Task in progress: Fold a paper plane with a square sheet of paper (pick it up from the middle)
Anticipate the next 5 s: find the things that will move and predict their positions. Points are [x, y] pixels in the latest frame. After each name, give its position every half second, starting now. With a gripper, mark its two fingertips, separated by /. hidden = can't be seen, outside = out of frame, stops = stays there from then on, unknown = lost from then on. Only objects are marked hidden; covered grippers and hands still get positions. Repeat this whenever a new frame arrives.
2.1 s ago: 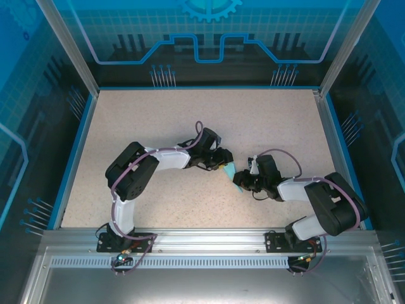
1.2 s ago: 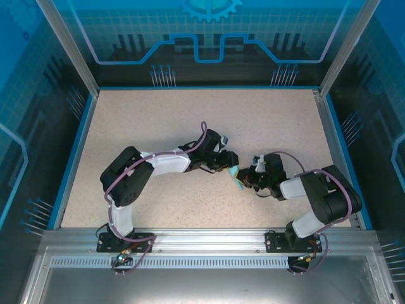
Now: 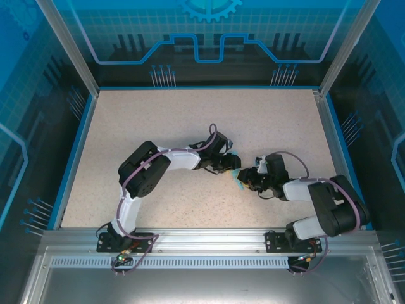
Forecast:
robot's right gripper: [237, 177]/[239, 180] [239, 181]/[242, 183] [241, 183]/[241, 184] [243, 181]/[243, 181] [236, 180]/[236, 180] [238, 186]/[238, 187] [242, 189]/[243, 189] [237, 182]/[238, 183] [244, 188]/[244, 188] [239, 183]/[240, 184] [241, 189]/[242, 189]

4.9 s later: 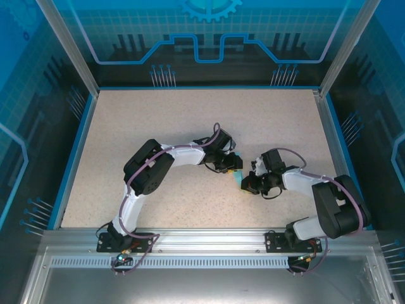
robot's left gripper: [235, 170]/[241, 169] [236, 170]/[241, 169] [236, 170]/[241, 169] [235, 169]/[242, 168] [234, 157]/[240, 157] [233, 164]/[239, 164] [228, 155]/[233, 154] [221, 145]/[226, 143] [237, 149]/[242, 149] [235, 165]/[239, 164] [234, 165]/[239, 165]
robot's right gripper: [241, 188]/[241, 188] [241, 189]/[241, 189] [238, 181]/[238, 181] [238, 184]/[238, 184] [238, 184]/[238, 184] [238, 184]/[238, 184] [239, 184]/[239, 184] [238, 184]/[238, 184] [238, 184]/[238, 184] [239, 185]/[239, 185] [237, 178]/[237, 178]

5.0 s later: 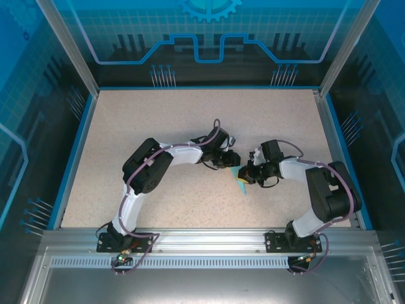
robot's left gripper: [234, 165]/[239, 165] [234, 165]/[238, 164] [234, 165]/[238, 164] [235, 166]/[239, 165] [235, 166]/[239, 165] [235, 166]/[239, 165] [235, 166]/[239, 165] [234, 165]/[239, 164] [231, 163]/[241, 162] [224, 158]/[241, 159] [219, 163]/[235, 163]
robot's right gripper: [237, 178]/[237, 178] [239, 185]/[239, 186] [244, 195]/[244, 195] [242, 188]/[243, 188] [241, 192]/[241, 192] [243, 187]/[245, 188] [239, 187]/[239, 187] [242, 194]/[243, 195] [247, 187]/[252, 189] [251, 184]/[260, 188] [248, 183]/[257, 187]

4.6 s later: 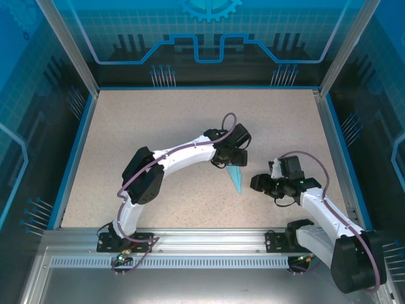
light blue folded paper: [234, 171] [233, 171] [232, 172] [232, 172] [232, 172] [231, 171] [227, 167] [225, 165] stops
robot's left gripper: [223, 161]/[240, 161] [220, 163]/[233, 163] [217, 169]/[224, 169] [218, 168]/[224, 167] [218, 168]/[224, 168] [217, 169]/[223, 168] [198, 163]/[205, 161] [174, 165]/[182, 161] stops
robot's right gripper: [251, 184]/[260, 188] [247, 183]/[256, 188] [242, 178]/[250, 183] [234, 174]/[241, 176] [231, 178]/[237, 180] [230, 177]/[233, 178] [230, 172]/[230, 172] [228, 172]/[230, 172] [227, 173]/[229, 173] [226, 173]/[229, 173] [222, 167]/[232, 167]

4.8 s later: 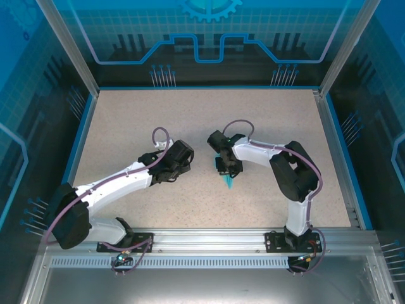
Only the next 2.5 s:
robot's left gripper: [175, 166]/[183, 162] [172, 164]/[182, 161] [140, 161]/[162, 152] [113, 167]/[135, 156] [116, 157]/[139, 150] [124, 148]/[145, 144]
robot's right gripper: [225, 173]/[230, 172] [227, 153]/[240, 152] [285, 138]/[311, 143] [274, 143]/[296, 144] [265, 147]/[287, 146] [262, 144]/[284, 141]

